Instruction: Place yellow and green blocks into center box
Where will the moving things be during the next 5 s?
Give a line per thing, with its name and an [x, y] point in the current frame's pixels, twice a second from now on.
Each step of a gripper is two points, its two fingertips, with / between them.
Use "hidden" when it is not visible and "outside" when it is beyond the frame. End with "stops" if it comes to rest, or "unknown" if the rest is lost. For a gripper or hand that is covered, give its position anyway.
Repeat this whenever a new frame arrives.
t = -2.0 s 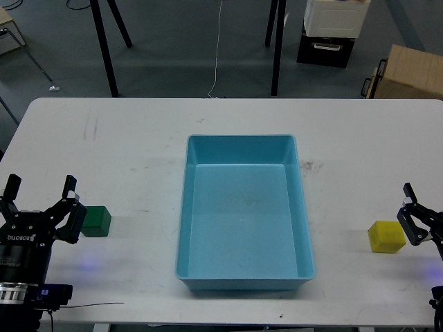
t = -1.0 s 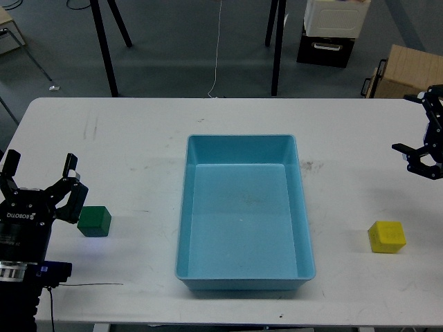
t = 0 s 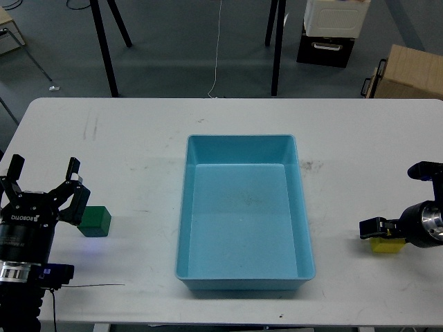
yellow block: [386, 237] [383, 236] [359, 184] [251, 195] [229, 217] stops
left gripper: [19, 156]/[75, 159] [25, 160]/[80, 163] [27, 161]/[82, 164] [27, 161]/[82, 164] [28, 162]/[83, 165] [28, 158]/[84, 161] [28, 150]/[84, 155] [18, 138]/[62, 143] [6, 127]/[29, 130] outside outside
right gripper: [363, 231]/[367, 224] [363, 235]/[367, 228] [340, 185]/[346, 178] [231, 197]/[235, 190] [204, 211]/[208, 204] [253, 128]/[268, 115] [345, 38]/[378, 15] [424, 79]/[442, 59] [436, 145]/[442, 137] [442, 183]/[442, 182] [442, 177]/[442, 176]

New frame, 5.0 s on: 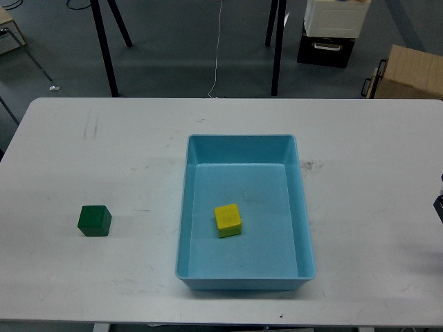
green block: [94, 221] [94, 221] [94, 221] [94, 221] [95, 221] [101, 221] [136, 156] [213, 174] [236, 207] [268, 228] [281, 233]
left gripper: outside [134, 52]/[116, 70] [146, 141]/[145, 148] [121, 196]/[121, 205] [115, 211]/[115, 219] [114, 212]/[113, 220] [142, 144]/[144, 152] [225, 162]/[223, 169] [251, 195]/[247, 203] [256, 197]/[254, 206] [242, 38]/[220, 76]
right gripper: [442, 177]/[442, 176] [442, 178]/[442, 177] [440, 178]/[442, 176] [428, 182]/[442, 180] [428, 185]/[442, 183] [427, 185]/[442, 183] [429, 186]/[442, 184] [434, 188]/[442, 186] [433, 189]/[442, 187] [431, 190]/[442, 188] [432, 178]/[442, 176]

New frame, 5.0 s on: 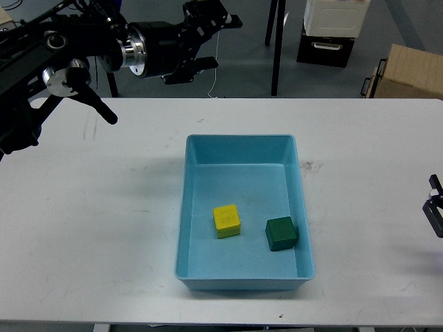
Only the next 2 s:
left gripper: [240, 22]/[217, 63] [114, 20]/[155, 57] [21, 115]/[81, 135] [6, 174]/[59, 178] [36, 178]/[93, 186]
right gripper: [433, 176]/[442, 174] [425, 166]/[442, 164] [417, 188]/[442, 185] [416, 202]/[442, 199] [427, 203]/[442, 200]

